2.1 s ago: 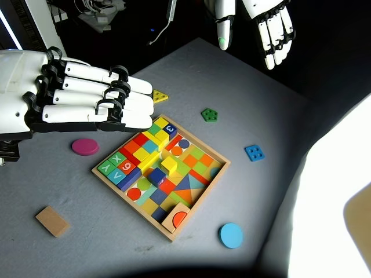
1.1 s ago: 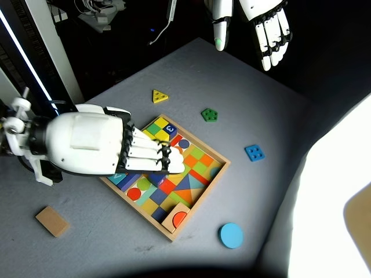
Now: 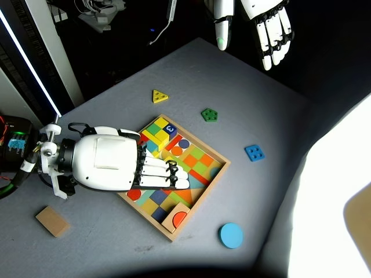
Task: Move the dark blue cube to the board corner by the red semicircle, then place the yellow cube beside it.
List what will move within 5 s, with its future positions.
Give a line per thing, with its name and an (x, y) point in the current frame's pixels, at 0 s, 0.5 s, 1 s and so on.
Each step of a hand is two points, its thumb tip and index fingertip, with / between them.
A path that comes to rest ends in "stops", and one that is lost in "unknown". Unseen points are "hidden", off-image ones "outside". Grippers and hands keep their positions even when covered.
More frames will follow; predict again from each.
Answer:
left hand: (140, 138)/(160, 169) (140, 141)/(159, 171) (139, 147)/(158, 176) (140, 167)/(159, 196) (141, 176)/(158, 205) (139, 179)/(157, 208) (149, 176)/(167, 210) (151, 150)/(169, 181) (149, 129)/(167, 156) (149, 126)/(166, 152) (151, 129)/(169, 156)

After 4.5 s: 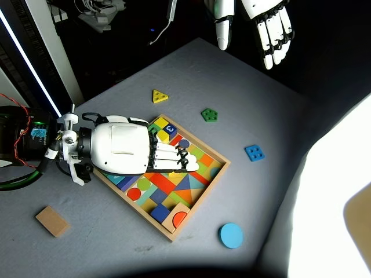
yellow cube: (169, 166) hidden hidden hidden (170, 189) hidden hidden hidden hidden hidden hidden
left hand: (149, 126)/(166, 152) (151, 129)/(169, 156) (150, 134)/(168, 160) (148, 149)/(166, 176) (145, 164)/(162, 191) (150, 159)/(167, 186) (154, 154)/(171, 182) (153, 156)/(171, 183) (153, 166)/(170, 194) (153, 168)/(170, 197) (169, 155)/(188, 189)

